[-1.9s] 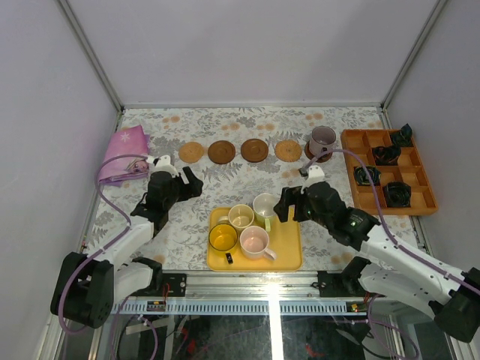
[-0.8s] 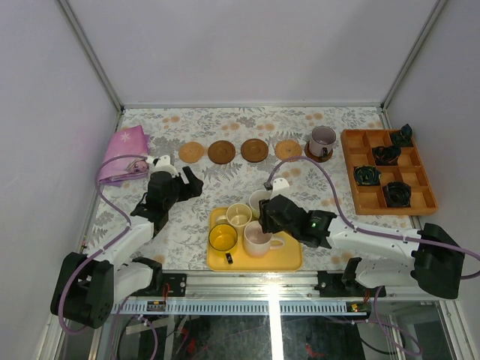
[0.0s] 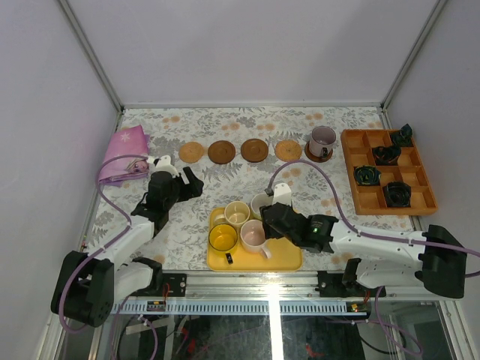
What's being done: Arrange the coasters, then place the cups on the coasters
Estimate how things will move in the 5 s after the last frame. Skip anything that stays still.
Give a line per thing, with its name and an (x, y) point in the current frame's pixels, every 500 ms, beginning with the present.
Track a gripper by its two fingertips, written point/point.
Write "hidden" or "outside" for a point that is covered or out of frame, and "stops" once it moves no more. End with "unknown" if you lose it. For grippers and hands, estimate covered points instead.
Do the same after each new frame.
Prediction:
light green mug: (263, 208) (263, 208) (264, 208) (266, 206) (272, 198) (285, 162) (288, 145) (290, 142) stops
robot's right gripper: (263, 225)/(276, 220) (267, 220)/(281, 216) (268, 223)/(280, 219) (269, 222)/(272, 221) (275, 215)/(278, 214) (287, 181)/(290, 180) (292, 156)/(295, 156) (289, 150)/(292, 150) (293, 151)/(296, 151) (292, 151)/(295, 151) (290, 147)/(293, 146)

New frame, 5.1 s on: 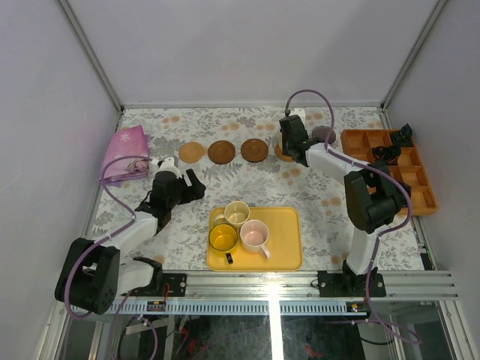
pink mug: (254, 236) (254, 236) (254, 236) (254, 236) (254, 236) (254, 236) (254, 238) (256, 247) stops
robot's right gripper: (290, 148)/(293, 147) (290, 148)/(293, 148) (290, 150)/(293, 150) (283, 149)/(300, 149) (278, 153)/(298, 153) (272, 202)/(295, 196) (257, 244)/(276, 229) (254, 248)/(273, 232) (254, 250)/(273, 233) (255, 263)/(274, 245) (261, 262)/(272, 253)

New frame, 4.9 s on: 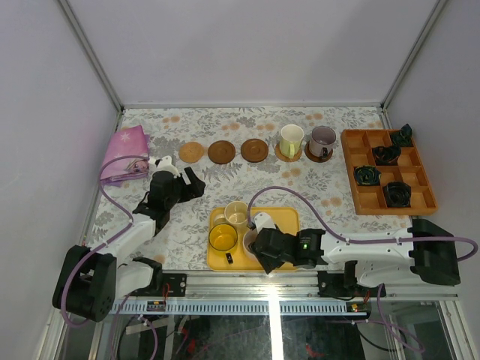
pink mug: (257, 245) (258, 238) (269, 209) (264, 157) (257, 136) (255, 136) (256, 140) stops
robot's right gripper: (261, 263)/(273, 252) (267, 258)/(269, 256) (278, 229)/(281, 228) (275, 172)/(278, 172) (252, 142)/(255, 142) (256, 149)/(259, 149) (256, 151)/(259, 151) (256, 154)/(259, 153) (255, 155)/(258, 155) (256, 156)/(259, 156) (249, 158)/(264, 158)

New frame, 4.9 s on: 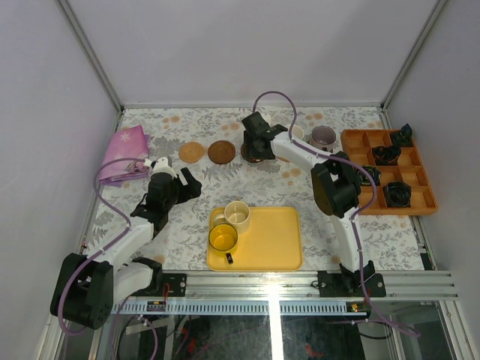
cream mug: (236, 216) (236, 216) (236, 216) (236, 216) (236, 216) (236, 216) (236, 216) (236, 216) (237, 216) (241, 215) (246, 215)
robot's left gripper: (181, 189)/(200, 183) (181, 189)/(200, 183) (181, 188)/(200, 182) (186, 183)/(204, 180) (210, 193)/(226, 197) (218, 197)/(236, 203) (211, 203)/(224, 206) (206, 210)/(210, 210) (209, 214)/(217, 216) (217, 219)/(230, 223) (221, 216)/(239, 225)
robot's right gripper: (250, 158)/(265, 158) (244, 159)/(260, 158) (246, 165)/(263, 164) (244, 174)/(264, 171) (268, 195)/(289, 192) (275, 197)/(297, 194) (273, 199)/(294, 196) (273, 202)/(281, 201) (271, 204)/(280, 203) stops

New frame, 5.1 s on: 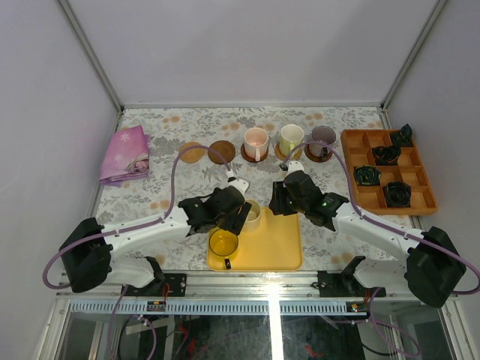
cream mug: (247, 215) (252, 215) (253, 214) (253, 213) (235, 186) (218, 158) (217, 146) stops
robot's left gripper: (222, 214)/(240, 224) (231, 217)/(244, 225) (243, 223)/(246, 225) (243, 221)/(246, 222) (232, 200)/(235, 201) (209, 173)/(212, 174) (213, 154)/(216, 154) (215, 155)/(218, 155) (215, 152)/(218, 152) (214, 154)/(217, 154) (210, 150)/(222, 150)
robot's right gripper: (270, 205)/(279, 204) (269, 205)/(279, 204) (269, 204)/(278, 203) (270, 204)/(279, 203) (278, 205)/(286, 204) (283, 203)/(291, 202) (288, 197)/(296, 196) stops

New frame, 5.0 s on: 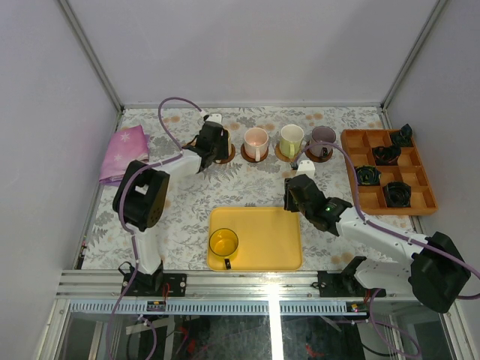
yellow mug with black handle: (223, 245) (223, 245) (223, 245) (223, 245) (223, 244) (223, 240) (237, 227) (247, 222) stops
robot's left gripper: (210, 150)/(221, 150) (200, 147)/(221, 146) (188, 178)/(211, 176) (185, 202)/(208, 198) (176, 203)/(200, 195) (172, 206)/(197, 198) (184, 206)/(209, 201) (209, 205)/(232, 209) (223, 215)/(241, 224) (228, 226)/(248, 239) (232, 227)/(243, 234)
robot's right gripper: (285, 197)/(292, 196) (284, 198)/(291, 197) (260, 199)/(272, 193) (231, 222)/(240, 208) (226, 237)/(233, 223) (224, 233)/(226, 228) (248, 214)/(248, 214) (252, 211)/(265, 205) (265, 192)/(283, 188) (280, 188)/(298, 185) (278, 190)/(296, 187)

